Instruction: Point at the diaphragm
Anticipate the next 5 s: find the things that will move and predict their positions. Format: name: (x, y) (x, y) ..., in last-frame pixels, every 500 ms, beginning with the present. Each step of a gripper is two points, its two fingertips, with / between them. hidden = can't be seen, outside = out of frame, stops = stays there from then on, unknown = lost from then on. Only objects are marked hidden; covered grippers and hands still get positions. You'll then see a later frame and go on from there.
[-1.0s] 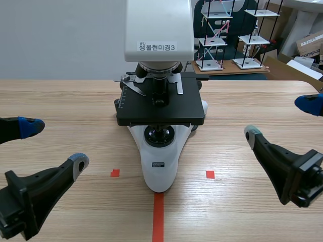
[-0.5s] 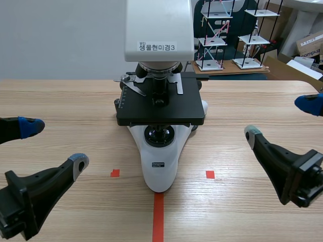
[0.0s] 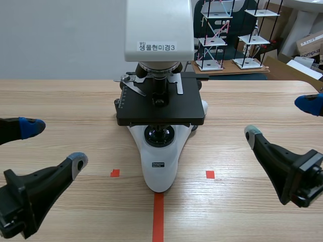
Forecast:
robot's left gripper: (43, 130)/(78, 155) (42, 145)/(42, 145) (44, 168)/(44, 168) (65, 162)/(65, 162) (83, 155)/(83, 155) (80, 143)/(80, 143) (97, 154)/(97, 154) (95, 145)/(95, 145) (104, 145)/(104, 145) stops

